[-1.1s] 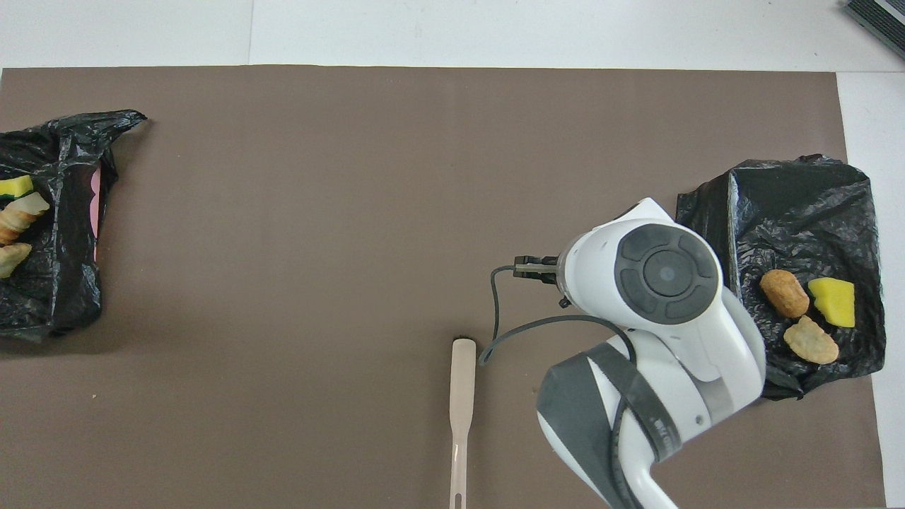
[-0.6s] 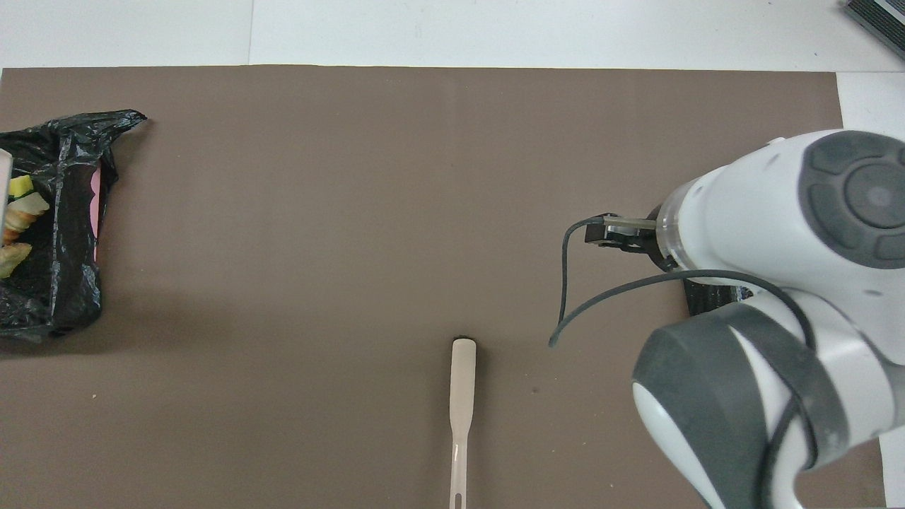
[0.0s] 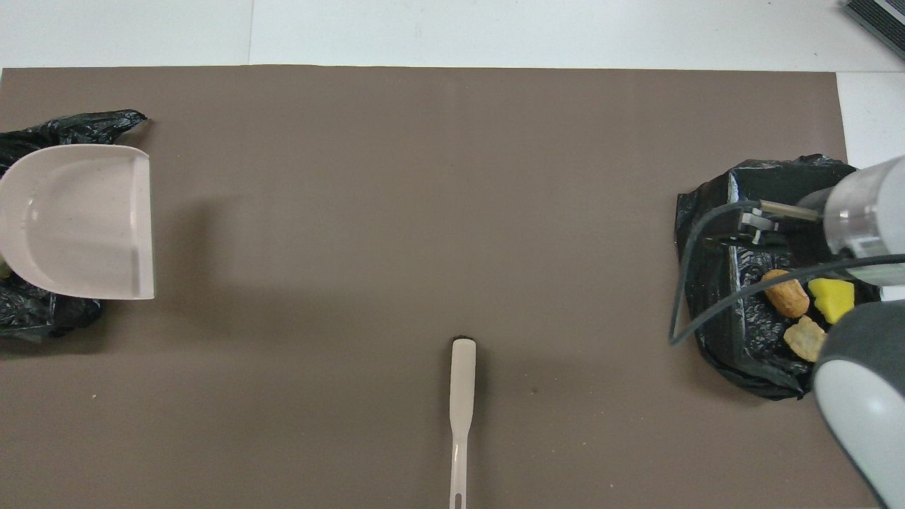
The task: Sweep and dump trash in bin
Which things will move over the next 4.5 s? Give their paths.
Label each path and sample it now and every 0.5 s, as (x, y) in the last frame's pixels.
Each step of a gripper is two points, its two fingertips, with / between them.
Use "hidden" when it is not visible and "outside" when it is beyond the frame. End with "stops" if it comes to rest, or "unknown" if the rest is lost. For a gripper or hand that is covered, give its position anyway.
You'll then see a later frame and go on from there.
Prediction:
beige dustpan: (59, 222) (208, 230) (315, 235) (393, 236) (454, 238) stops
robot's left gripper: outside (97, 269)/(91, 249) (273, 298)/(258, 284) (402, 309)/(384, 302) (457, 305)/(436, 302) (425, 262)/(370, 259) (296, 204)/(238, 206) (160, 210)/(94, 205) (76, 240)/(2, 241) (57, 261)/outside
robot's right gripper: (794, 256)/(715, 236) (901, 257)/(819, 251) (894, 260)/(814, 257) (888, 263)/(809, 261) (857, 262)/(779, 264) (857, 263)/(779, 265) (859, 260)/(782, 263) (860, 260)/(783, 262) (859, 255)/(783, 256) (862, 251)/(785, 252)

